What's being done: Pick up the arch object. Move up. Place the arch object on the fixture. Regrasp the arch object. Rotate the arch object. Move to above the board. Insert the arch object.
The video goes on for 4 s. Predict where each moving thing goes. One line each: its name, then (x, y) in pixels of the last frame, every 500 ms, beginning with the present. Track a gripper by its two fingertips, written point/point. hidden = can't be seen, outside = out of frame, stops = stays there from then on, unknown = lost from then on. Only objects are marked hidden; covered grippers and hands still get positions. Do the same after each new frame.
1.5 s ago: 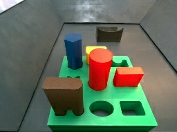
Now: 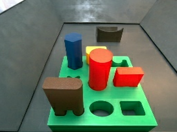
green arch block: hidden hidden (114, 15) (120, 31) (127, 43) (127, 47) (125, 50) (123, 52) (122, 57)
gripper: outside outside (123, 16)/(108, 15) (128, 35)/(114, 35) (134, 49)/(121, 48) (135, 51)/(122, 51) (131, 54)/(119, 54) (128, 55)/(116, 56) (127, 62)/(116, 63)

